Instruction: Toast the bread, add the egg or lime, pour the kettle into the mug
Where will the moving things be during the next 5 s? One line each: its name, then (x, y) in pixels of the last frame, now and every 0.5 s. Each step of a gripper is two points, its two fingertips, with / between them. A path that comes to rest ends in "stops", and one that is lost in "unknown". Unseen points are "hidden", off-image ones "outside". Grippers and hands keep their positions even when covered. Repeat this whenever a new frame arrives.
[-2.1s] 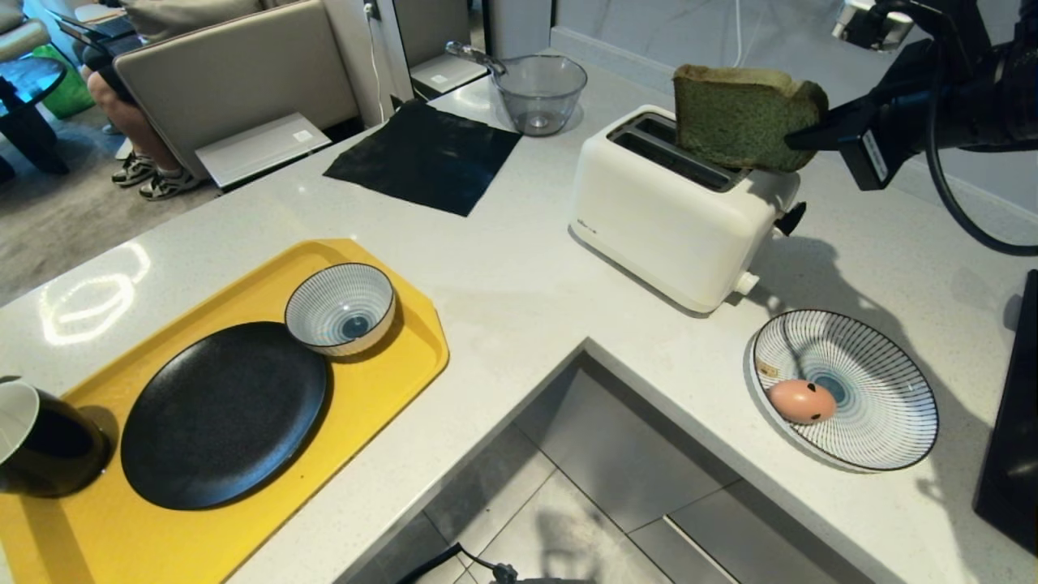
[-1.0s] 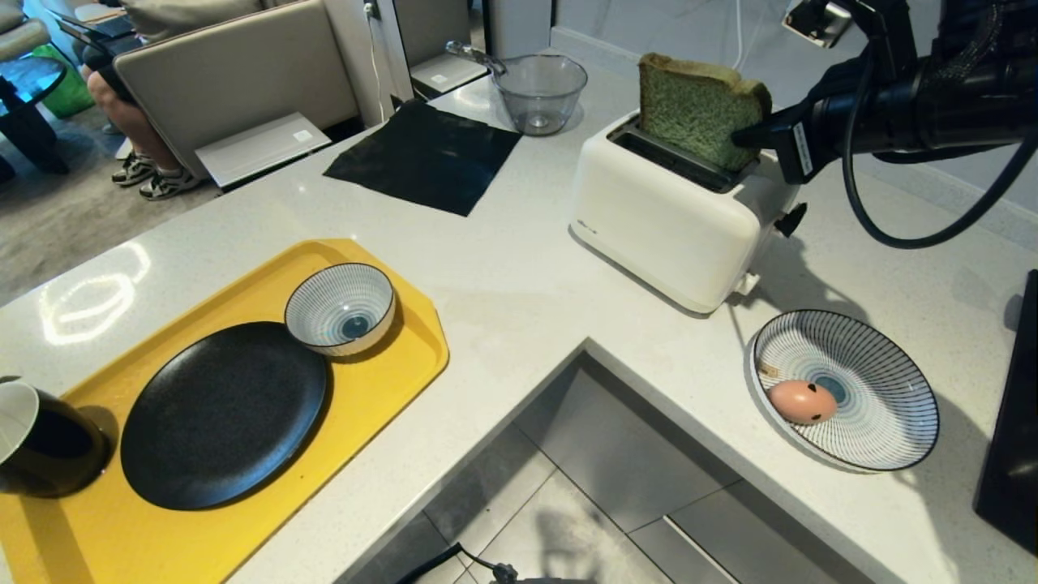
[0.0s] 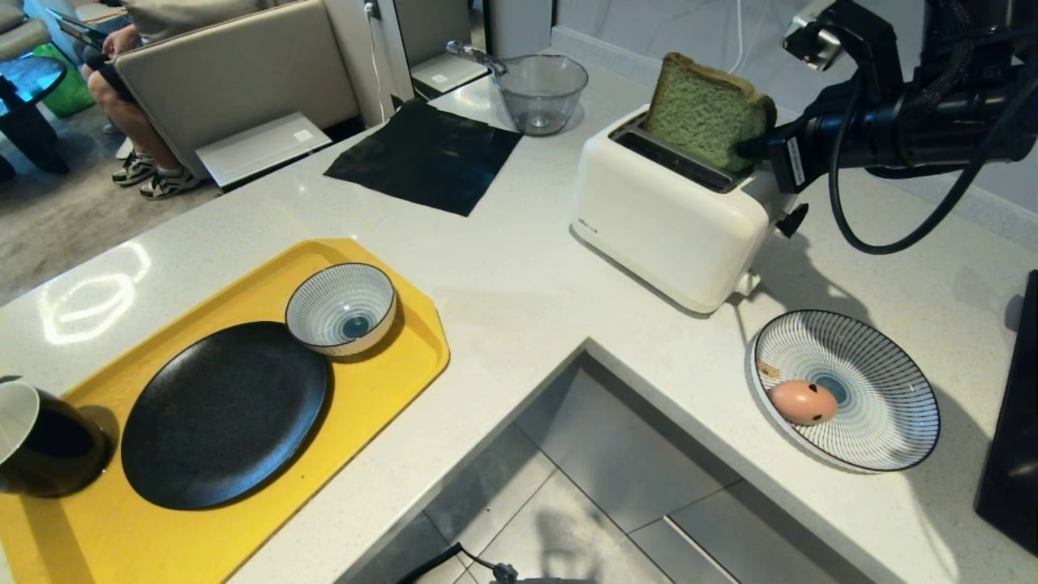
robot's right gripper: (742, 150)/(746, 147) (745, 162)/(749, 159) (747, 165)/(750, 163) (739, 156)/(748, 150) (724, 168)/(766, 137) (735, 164)/(796, 125) (757, 129)/(834, 98) (858, 124)/(913, 117) (922, 114)/(924, 114) (905, 175)/(906, 174) (858, 175)/(859, 175)

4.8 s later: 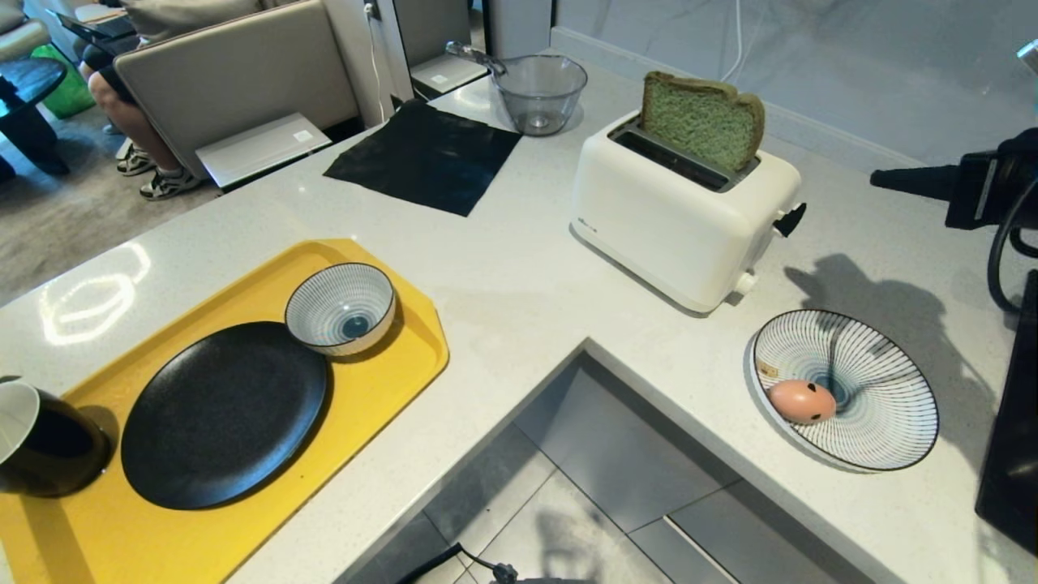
black toaster lever: (790, 219) (790, 219) (790, 219) (789, 220) (788, 221) (783, 228) (772, 243) (764, 255) stops
robot's right gripper: (870, 176)/(871, 176) (855, 183)/(856, 183) (826, 204)/(827, 204) (807, 205)/(808, 204) (793, 205)/(794, 204) (782, 216)/(783, 215) (771, 238)/(772, 237) (762, 251)/(763, 250) stops

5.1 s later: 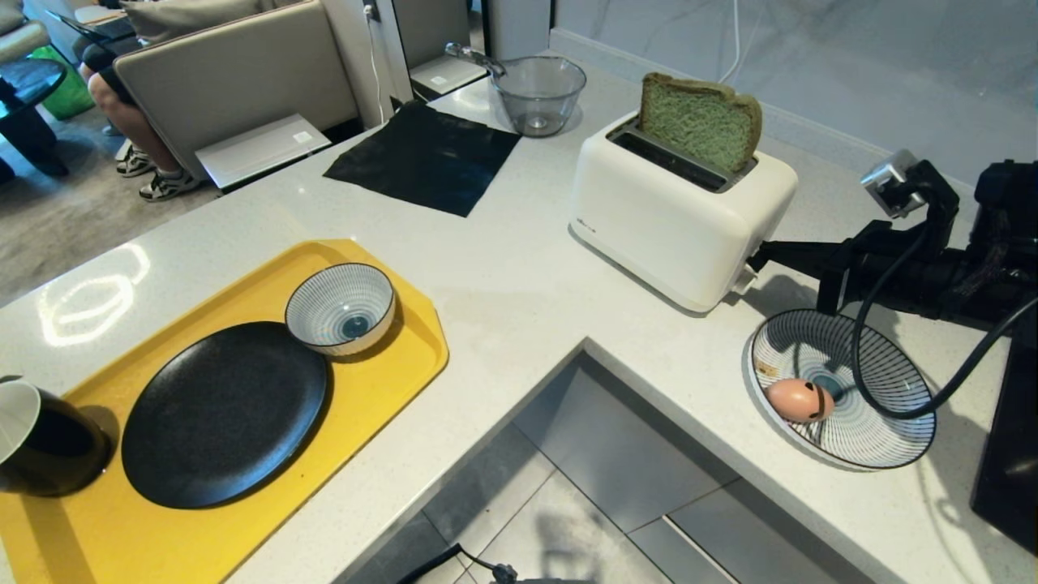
black toaster lever: (759, 258) (759, 258) (760, 257) (761, 256) (761, 255) (763, 251) (767, 247) (777, 235) (788, 221) stops
robot's right gripper: (758, 255)/(759, 254) (759, 254)/(759, 253) (759, 250)/(760, 250) (760, 248)/(760, 248) (760, 247)/(761, 246) (761, 246)/(761, 246) (763, 238)/(764, 238) (779, 222)/(780, 221) (821, 190)/(822, 190) (875, 116)/(876, 116) (887, 94)/(888, 94)

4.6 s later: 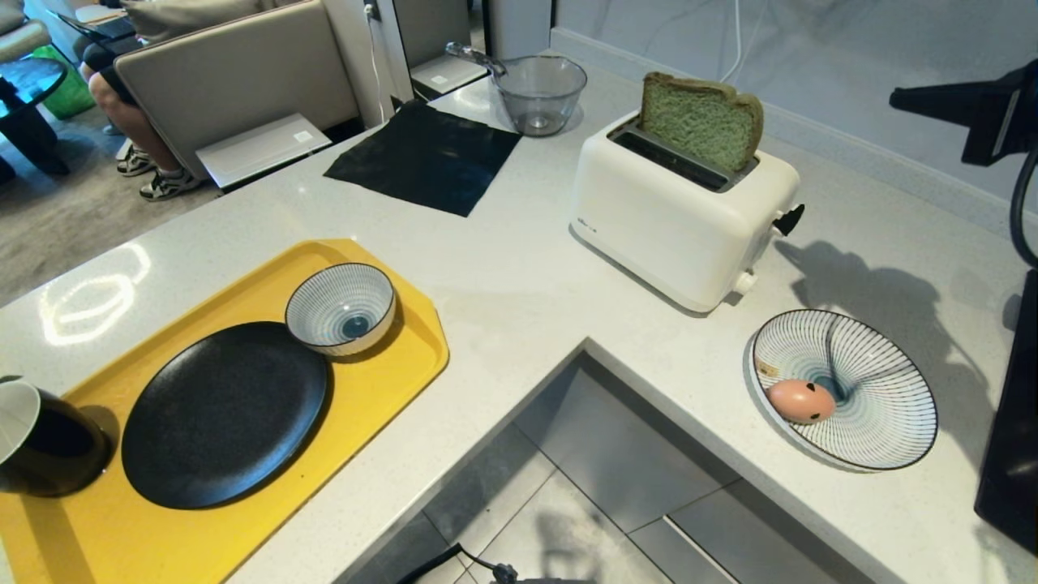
green bread slice: (699, 131) (699, 131) (699, 131) (699, 131) (699, 131) (699, 131) (699, 131) (698, 130) (737, 72) hidden hidden
robot's right gripper: (890, 97)/(891, 97) (870, 97)/(871, 97) (834, 102)/(863, 85) (797, 134)/(846, 104) (731, 112)/(787, 86) (710, 126)/(766, 98) (712, 121)/(750, 103) (721, 116)/(723, 115) (748, 78)/(750, 76) outside outside

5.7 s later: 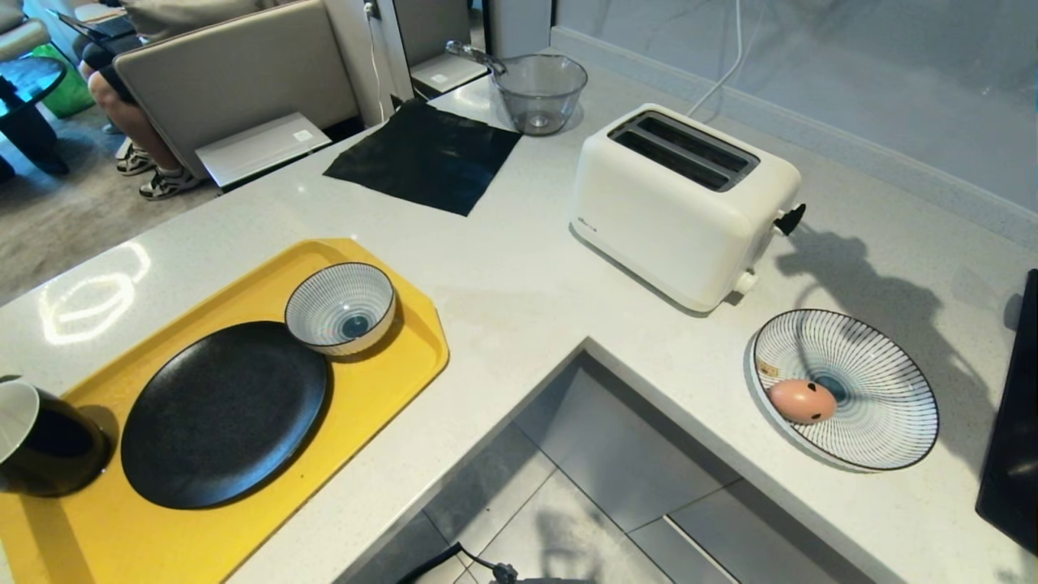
green bread slice: hidden hidden hidden hidden hidden (944, 0) (937, 0) (919, 0) stops
black toaster lever: (790, 219) (758, 164) (750, 151) (743, 140) (742, 140) (740, 140) (758, 146) (950, 196) (1024, 218) stops

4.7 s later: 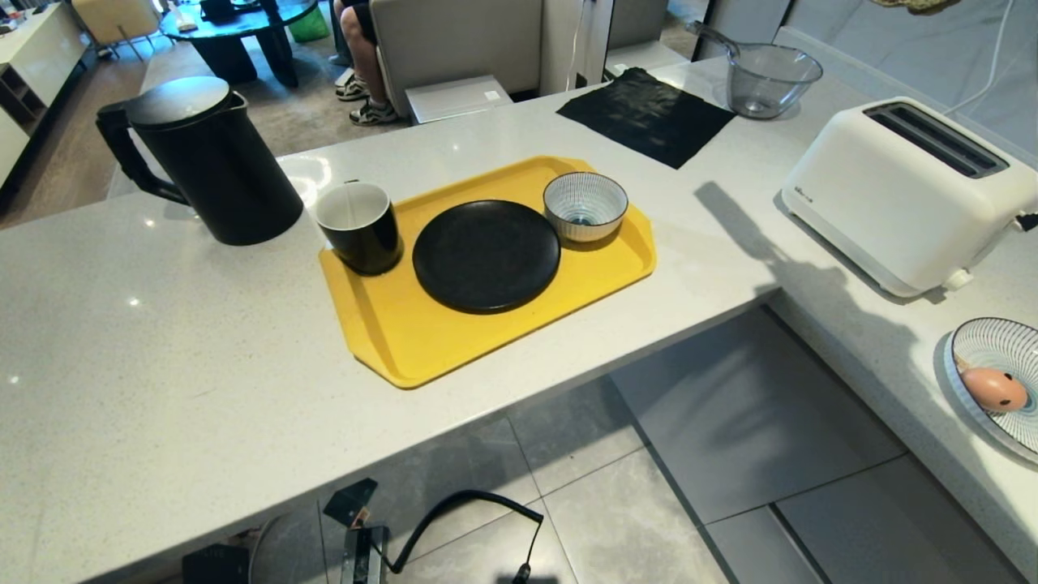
green bread slice: (924, 0) (924, 0) (921, 0) (906, 0) (877, 8) (843, 67) (779, 207) (698, 246) (652, 234) (642, 239) (651, 243)
robot's right gripper: outside outside outside outside outside (888, 37)/(892, 36) (813, 206)/(816, 204) (726, 223)/(728, 222) (669, 215)/(671, 215) (663, 225)/(665, 225) (685, 230)/(687, 231)

